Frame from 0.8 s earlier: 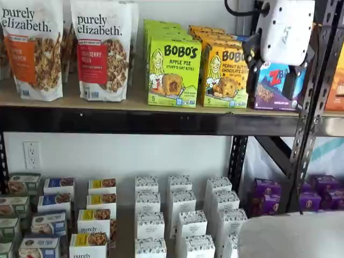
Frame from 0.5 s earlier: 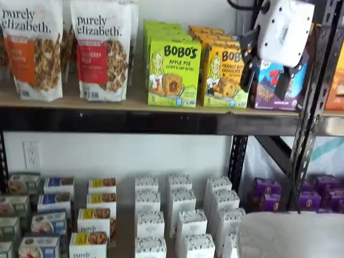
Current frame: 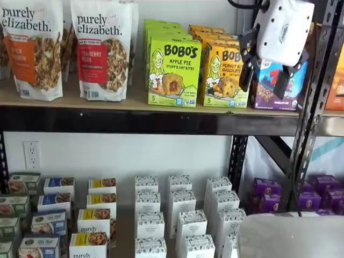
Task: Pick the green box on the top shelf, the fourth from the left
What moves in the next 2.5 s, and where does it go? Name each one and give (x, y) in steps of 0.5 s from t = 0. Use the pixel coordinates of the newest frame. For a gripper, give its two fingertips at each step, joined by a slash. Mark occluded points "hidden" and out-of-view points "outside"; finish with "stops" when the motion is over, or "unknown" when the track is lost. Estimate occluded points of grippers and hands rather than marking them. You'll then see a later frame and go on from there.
robot gripper: (243, 90)/(279, 99) (231, 85)/(267, 92) (219, 79)/(254, 84) (209, 73)/(243, 78) (200, 66)/(233, 72) (191, 60)/(223, 66)

